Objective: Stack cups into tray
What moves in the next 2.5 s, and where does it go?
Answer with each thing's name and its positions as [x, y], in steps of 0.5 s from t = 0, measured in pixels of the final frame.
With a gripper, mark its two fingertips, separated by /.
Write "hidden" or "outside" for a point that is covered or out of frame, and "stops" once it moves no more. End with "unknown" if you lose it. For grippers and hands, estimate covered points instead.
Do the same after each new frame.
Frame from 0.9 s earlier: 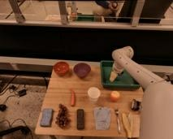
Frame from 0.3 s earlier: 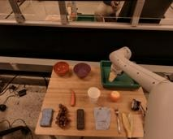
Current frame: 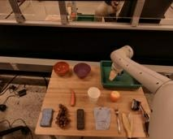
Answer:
robot's right gripper: [111, 78]/[120, 66] [111, 76]/[121, 64] [111, 76]/[121, 64] [110, 73]/[120, 62] stops

